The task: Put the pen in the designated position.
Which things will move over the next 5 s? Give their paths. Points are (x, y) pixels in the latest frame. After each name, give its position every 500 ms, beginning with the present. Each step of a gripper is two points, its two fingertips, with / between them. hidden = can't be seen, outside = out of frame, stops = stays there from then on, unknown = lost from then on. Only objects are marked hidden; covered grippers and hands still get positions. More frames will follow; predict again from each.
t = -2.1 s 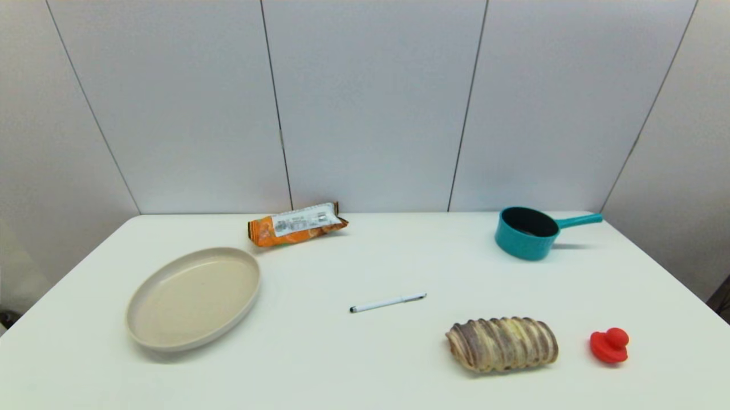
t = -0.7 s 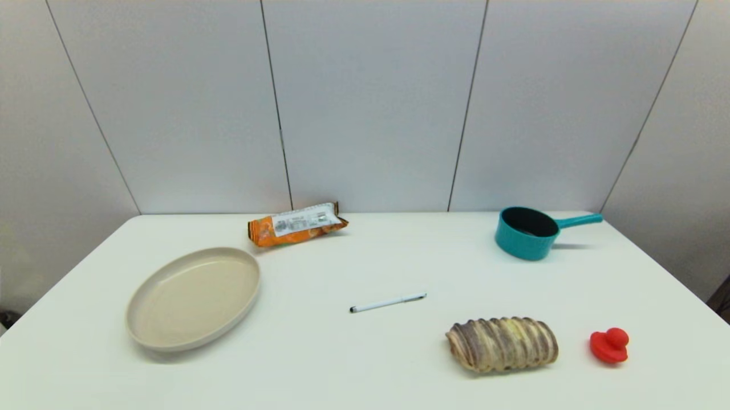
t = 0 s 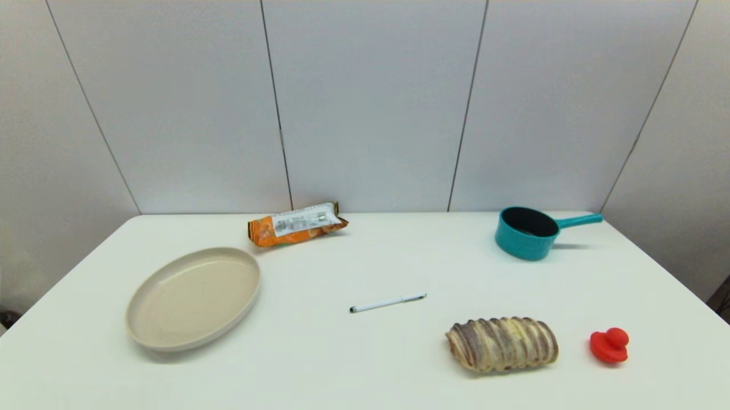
black robot gripper: outside outside outside outside outside outside outside outside outside (34, 317)/(0, 279) (100, 313)/(67, 270)

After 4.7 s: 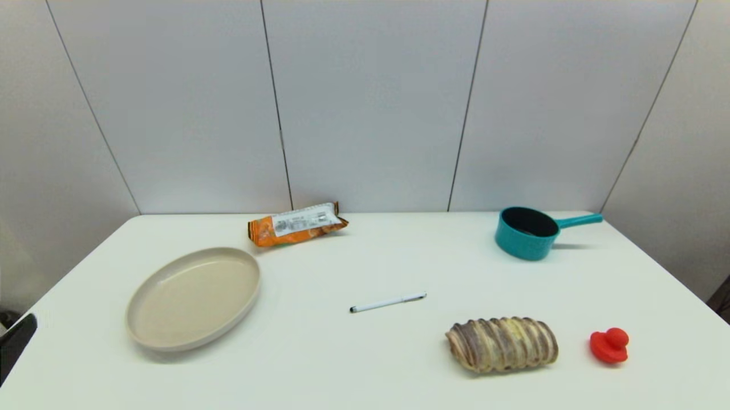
white pen: (388, 303) (388, 303) (388, 303) (388, 303) (388, 303) (388, 303) (388, 303) (388, 303) (388, 303) (389, 297) (390, 287)
black robot gripper: (34, 317)/(0, 279) (158, 310)/(125, 262) (282, 303)/(250, 246) (383, 300)/(353, 236) (394, 312)/(366, 252) (405, 324)/(378, 269) (412, 331)/(388, 282) (406, 326)/(388, 287) (401, 321)/(388, 291) (398, 310)/(389, 288) (397, 295)/(391, 280)

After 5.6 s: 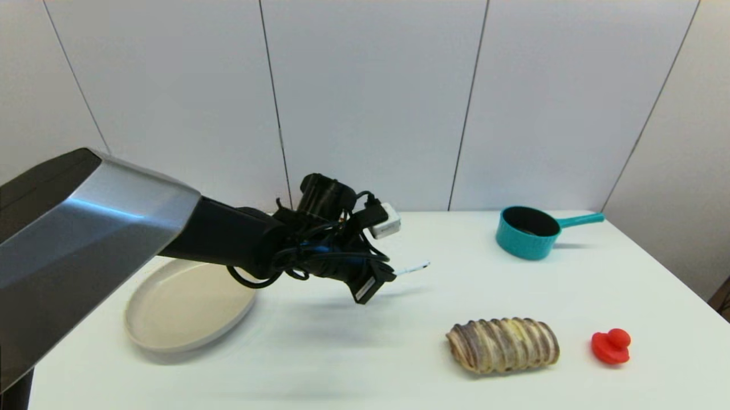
white pen: (391, 274) (365, 235) (312, 214) (260, 254) (186, 311) (136, 345) (119, 379) (121, 405) (136, 386) (148, 377) (151, 376)
black robot gripper: (396, 277)/(394, 270) (371, 237)/(367, 230) (320, 216)/(318, 209) (264, 258)/(263, 248) (189, 316)/(192, 303) (139, 350)/(143, 336) (122, 382)/(126, 372) (121, 406)/(124, 402) (140, 390)/(143, 378) (152, 379)/(155, 370) (155, 378)/(158, 369)

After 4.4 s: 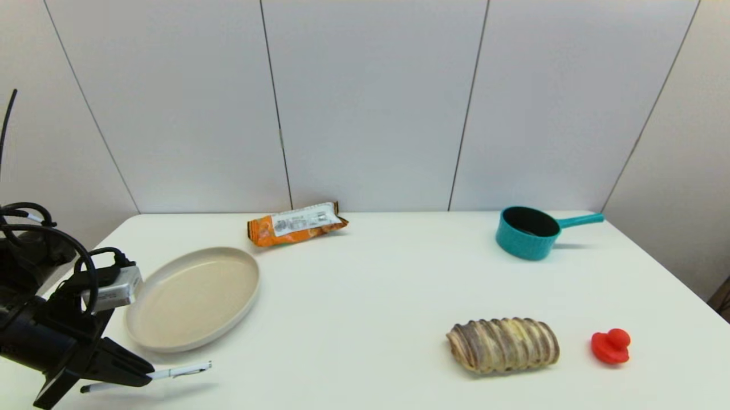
white pen: (147, 377) (150, 376) (153, 375) (156, 375) stops
black robot gripper: (152, 379)/(154, 370) (155, 378)/(157, 369) (158, 378)/(160, 368) (161, 377)/(163, 368) stops

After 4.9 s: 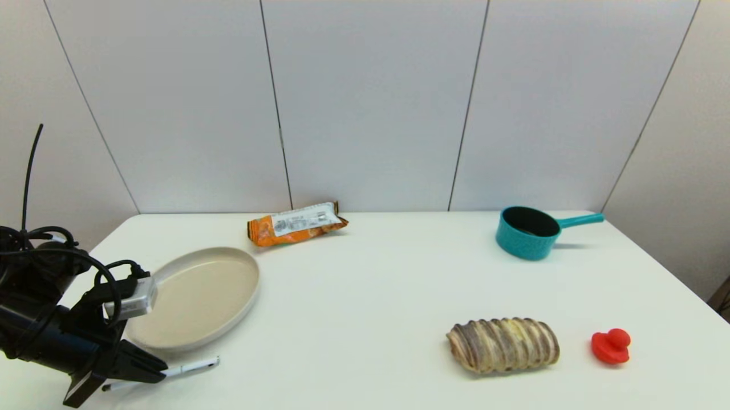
black robot gripper: (165, 376)/(168, 367) (165, 376)/(168, 367) (166, 376)/(168, 366) (168, 375)/(169, 366) (168, 374)/(169, 365) (168, 374)/(170, 364) (165, 394)/(173, 354) (158, 406)/(174, 357) (146, 409)/(170, 357) (129, 407)/(161, 352) (132, 363)/(124, 303)

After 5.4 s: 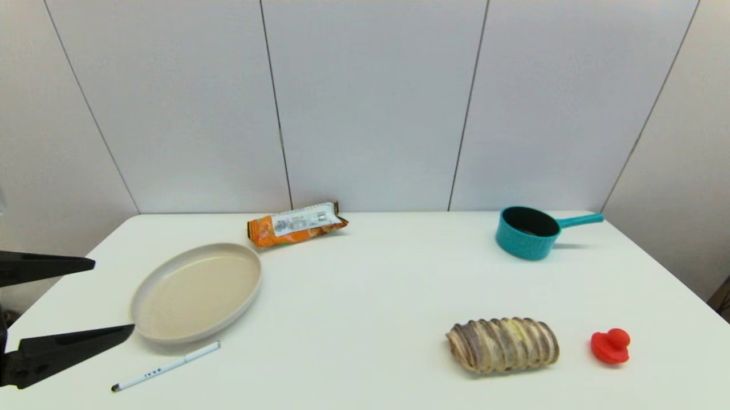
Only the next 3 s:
black robot gripper: (135, 327)/(95, 263) (81, 329)/(10, 279) (79, 397)/(0, 347) outside outside outside outside

